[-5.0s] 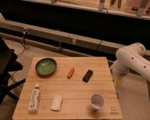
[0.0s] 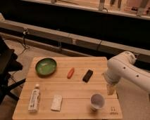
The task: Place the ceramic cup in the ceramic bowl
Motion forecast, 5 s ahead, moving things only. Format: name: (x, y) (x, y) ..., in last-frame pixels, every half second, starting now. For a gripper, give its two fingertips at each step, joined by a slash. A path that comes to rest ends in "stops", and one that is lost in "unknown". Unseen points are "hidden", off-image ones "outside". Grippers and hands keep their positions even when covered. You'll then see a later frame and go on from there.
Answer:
white ceramic cup: (97, 102) (97, 102) (97, 102) (97, 101) (97, 101) (96, 101) (96, 100) (96, 100) stops
robot's right gripper: (109, 94)/(103, 76) (108, 95)/(101, 78) (106, 97)/(100, 79) (105, 98)/(100, 80) (105, 99)/(100, 81) (104, 100)/(100, 82) (104, 101)/(99, 83) (104, 102)/(99, 84) (98, 102)/(93, 84) (98, 101)/(92, 83) (97, 101)/(93, 85)

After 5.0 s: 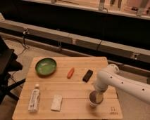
white ceramic cup: (96, 99) (96, 97) (96, 95) (97, 93) (97, 91) (97, 89) (98, 88) (98, 86) (99, 84) (99, 82) (99, 80)
robot's right gripper: (97, 101)/(93, 85) (98, 100)/(93, 85) (96, 97)/(95, 91) (96, 94)/(95, 93) (97, 91)/(96, 90) (97, 87)/(96, 86) (97, 84)/(96, 83) (97, 82)/(97, 80) (97, 80)/(97, 79) (97, 78)/(97, 77) (97, 77)/(96, 76)

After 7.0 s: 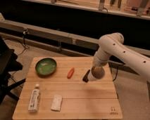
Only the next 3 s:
white ceramic cup: (96, 74) (95, 72) (94, 71) (85, 69) (75, 65) (71, 64) (68, 64)
robot's right gripper: (94, 71)/(94, 70) (94, 70)/(93, 69) (91, 69)/(91, 68) (82, 65)/(81, 64) (71, 62)/(71, 61) (63, 62)/(63, 61) (67, 62)/(66, 61)

